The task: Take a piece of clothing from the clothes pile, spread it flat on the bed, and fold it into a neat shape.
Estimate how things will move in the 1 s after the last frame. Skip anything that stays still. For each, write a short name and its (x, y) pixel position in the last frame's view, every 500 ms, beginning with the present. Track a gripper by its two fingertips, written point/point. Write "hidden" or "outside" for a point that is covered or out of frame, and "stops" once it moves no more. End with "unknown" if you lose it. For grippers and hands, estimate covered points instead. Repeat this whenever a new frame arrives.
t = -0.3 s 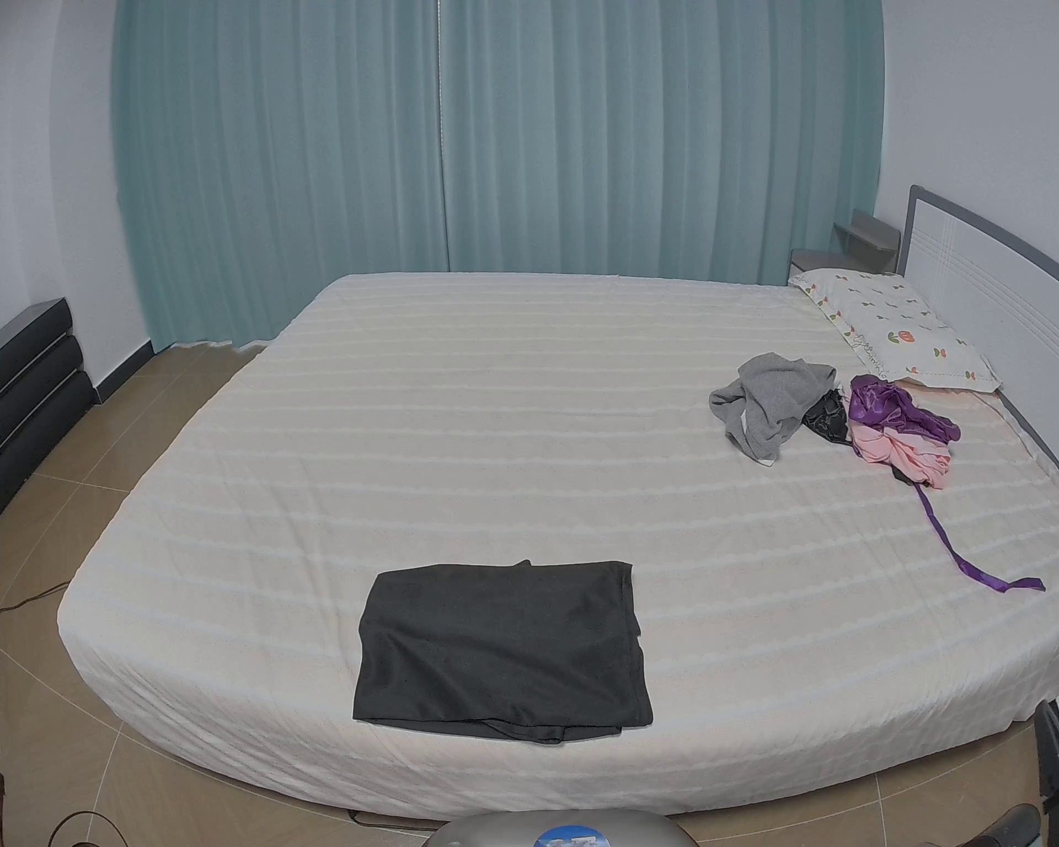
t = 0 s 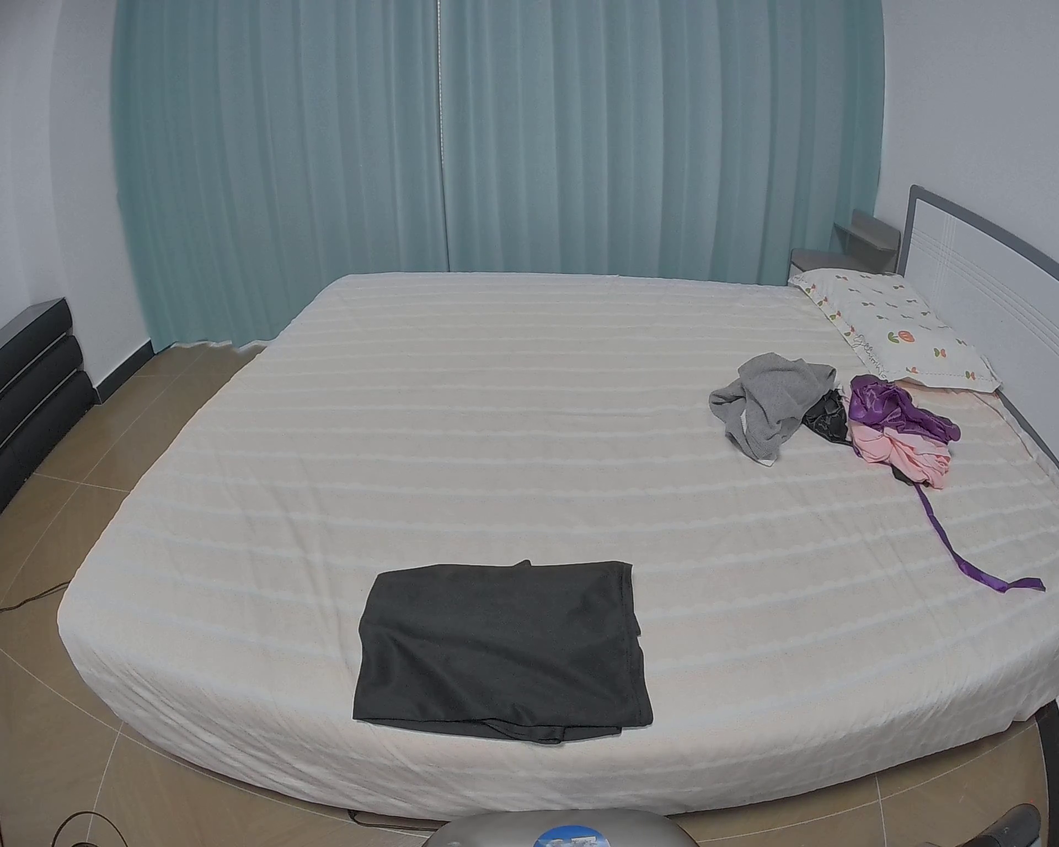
robot's left gripper: outside outside/(10, 661) (47, 704)/(120, 741)
robot's right gripper: outside (1040, 670)/outside (994, 713)/(1050, 676)

